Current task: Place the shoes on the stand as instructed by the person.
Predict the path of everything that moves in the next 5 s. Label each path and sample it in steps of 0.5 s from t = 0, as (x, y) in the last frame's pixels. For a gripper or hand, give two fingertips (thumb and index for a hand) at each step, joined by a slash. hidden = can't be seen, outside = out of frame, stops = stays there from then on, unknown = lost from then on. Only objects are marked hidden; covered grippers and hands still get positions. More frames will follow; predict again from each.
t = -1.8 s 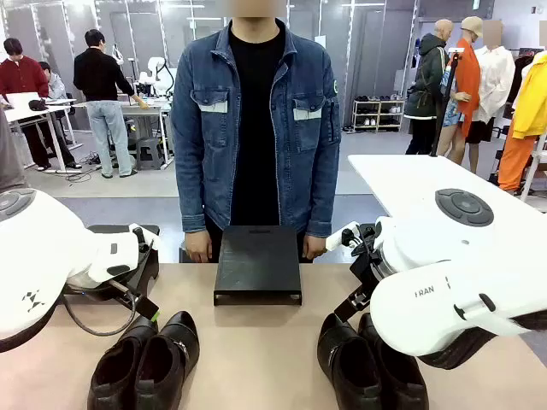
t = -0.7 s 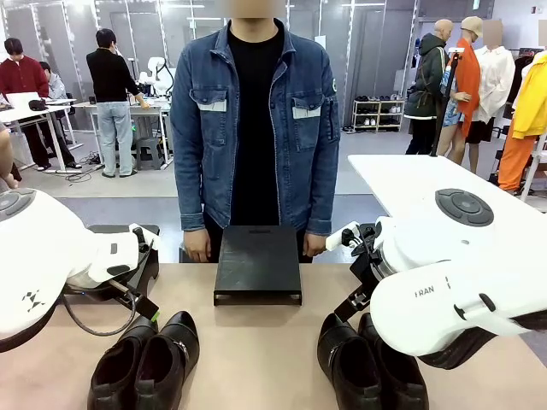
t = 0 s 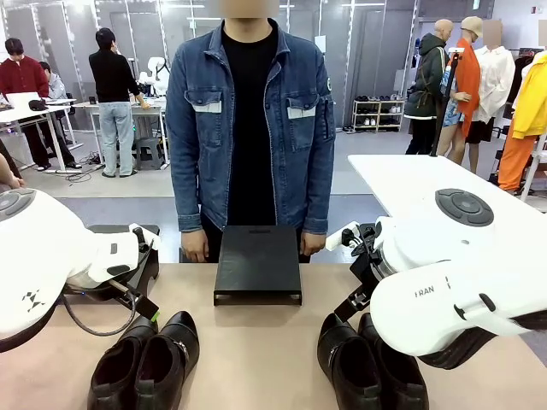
hand on the left: (207, 256)/(202, 262) (203, 257)/(197, 263) (201, 258)/(196, 263) (203, 258)/(197, 263) (205, 257)/(200, 263) (206, 257)/(201, 263) (209, 257)/(204, 263) (214, 255)/(209, 261) (224, 248)/(218, 255) (234, 242)/(227, 249) (225, 248)/(219, 254)
hand on the right: (301, 252)/(306, 255) (298, 253)/(303, 256) (297, 254)/(301, 257) (298, 254)/(303, 258) (299, 254)/(303, 259) (300, 255)/(305, 259) (301, 255)/(306, 258) (306, 254)/(311, 257) (316, 253)/(321, 256) (325, 252)/(330, 255) (337, 175)/(349, 175)
robot's left gripper: (154, 316)/(127, 297) (154, 316)/(127, 297) (154, 316)/(127, 297) (154, 316)/(127, 297) (151, 311)/(126, 293) (115, 283)/(105, 276) (10, 256)/(18, 275) outside stops
robot's right gripper: (369, 296)/(340, 317) (369, 296)/(340, 317) (369, 296)/(340, 317) (369, 296)/(340, 317) (365, 286)/(334, 304) (383, 277)/(359, 281) (473, 277)/(467, 262) outside outside stops

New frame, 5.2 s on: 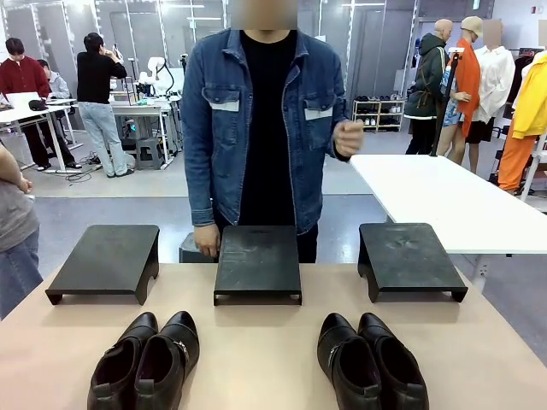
hand on the left: (219, 250)/(215, 257) (201, 254)/(196, 261) (197, 255)/(192, 262) (196, 255)/(190, 262) (216, 252)/(211, 259) (223, 249)/(219, 256) stops
hand on the right: (347, 126)/(362, 125) (263, 197)/(273, 214) (256, 196)/(267, 215) (258, 195)/(270, 214) (273, 190)/(283, 209) (279, 189)/(287, 208) stops
robot's left gripper: outside outside outside outside outside (2, 226)/(2, 257) (99, 280)/(65, 283) (129, 324)/(85, 319) (140, 330)/(95, 327) (141, 330)/(97, 327) (148, 351)/(100, 353)

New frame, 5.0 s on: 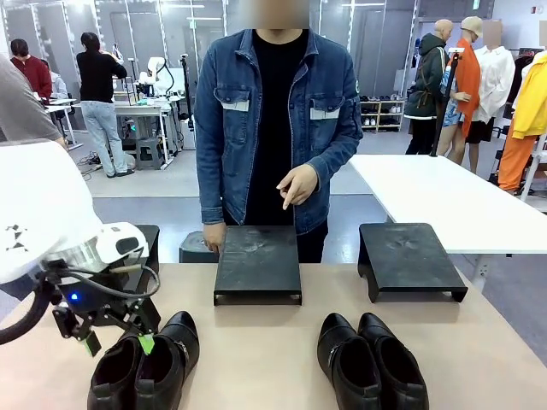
pair of black dress shoes: (144, 367) (144, 367) (144, 367) (144, 367) (144, 366) (148, 348) (154, 327) (157, 330) (178, 305) (212, 262) (241, 236)
robot's left gripper: (148, 351)/(100, 353) (155, 366)/(106, 370) (162, 371)/(125, 375) (152, 374)/(128, 375) (141, 377)/(137, 377) (143, 350)/(139, 350) (155, 328)/(152, 328) (153, 334)/(149, 334) (174, 307)/(171, 307) (212, 254)/(208, 255) (241, 240)/(238, 240)

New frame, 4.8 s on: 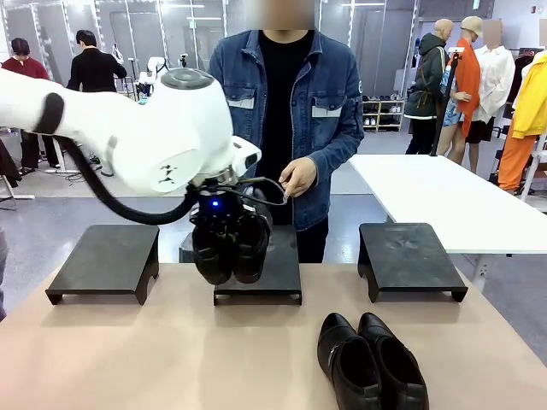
pair of black dress shoes: (232, 236) (254, 237) (257, 242) (256, 246) stops
hand on the left: (232, 242)/(227, 249) (237, 239)/(231, 246) (225, 241)/(219, 247) (208, 242)/(203, 248) (203, 243)/(199, 249) (206, 244)/(202, 250) (212, 246)/(208, 252) (218, 247)/(213, 253) (226, 245)/(221, 251) (236, 240)/(229, 247) (236, 235)/(229, 242)
hand on the right: (279, 181)/(285, 202) (281, 178)/(285, 197) (278, 174)/(282, 195) (269, 173)/(274, 194) (265, 174)/(271, 195) (272, 180)/(277, 200) (298, 208)/(303, 220) (325, 236)/(330, 240) (320, 249)/(325, 251) (334, 248)/(340, 251) (331, 251)/(336, 254)
robot's left gripper: (232, 241)/(229, 241) (255, 240)/(252, 240) (260, 244)/(257, 244) (257, 249)/(255, 249) (263, 249)/(248, 249) (267, 244)/(246, 244) (273, 239)/(238, 240) (273, 239)/(238, 240) (273, 239)/(238, 240) (264, 215)/(228, 218) (200, 204)/(169, 223)

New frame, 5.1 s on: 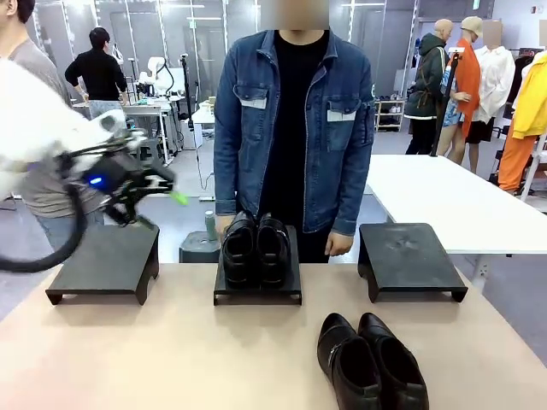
hand on the left: (235, 234)/(228, 241) (223, 240)/(217, 245) (220, 243)/(215, 247) (210, 247)/(204, 249) (164, 167)/(157, 176) (139, 182)/(121, 194) (142, 201)/(120, 219) (147, 197)/(125, 215) (156, 193)/(133, 211) (160, 188)/(135, 205) (161, 187)/(135, 203)
hand on the right: (327, 253)/(332, 255) (314, 250)/(319, 253) (300, 249)/(306, 251) (297, 249)/(301, 252) (296, 251)/(299, 255) (295, 249)/(299, 254) (296, 249)/(299, 254) (297, 252)/(300, 256) (298, 250)/(303, 255) (311, 251)/(316, 256) (313, 253)/(317, 258)
robot's left gripper: (178, 205)/(151, 228) (46, 222)/(44, 260) outside/(2, 291) outside/(4, 293) outside/(2, 295) outside/(2, 295) outside/(2, 295) outside/(2, 295) outside/(2, 295) outside/(11, 285) (66, 212)/(60, 253)

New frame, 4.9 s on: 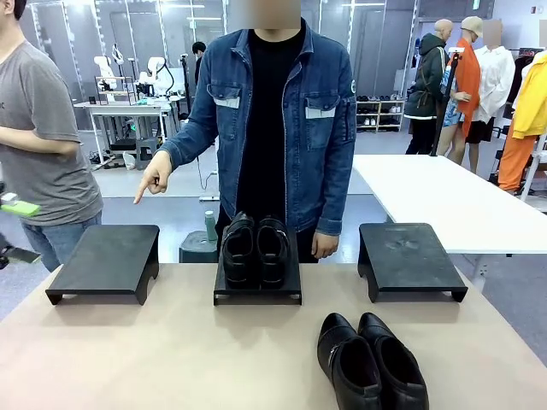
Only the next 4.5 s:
robot's left gripper: (44, 214)/(44, 256) (172, 231)/(140, 262) (250, 269)/(201, 279) (278, 294)/(226, 296) (279, 295)/(227, 296) (298, 295)/(242, 299) (349, 311)/(286, 315) (403, 327)/(343, 330) (422, 344)/(367, 347) (415, 343)/(364, 347)

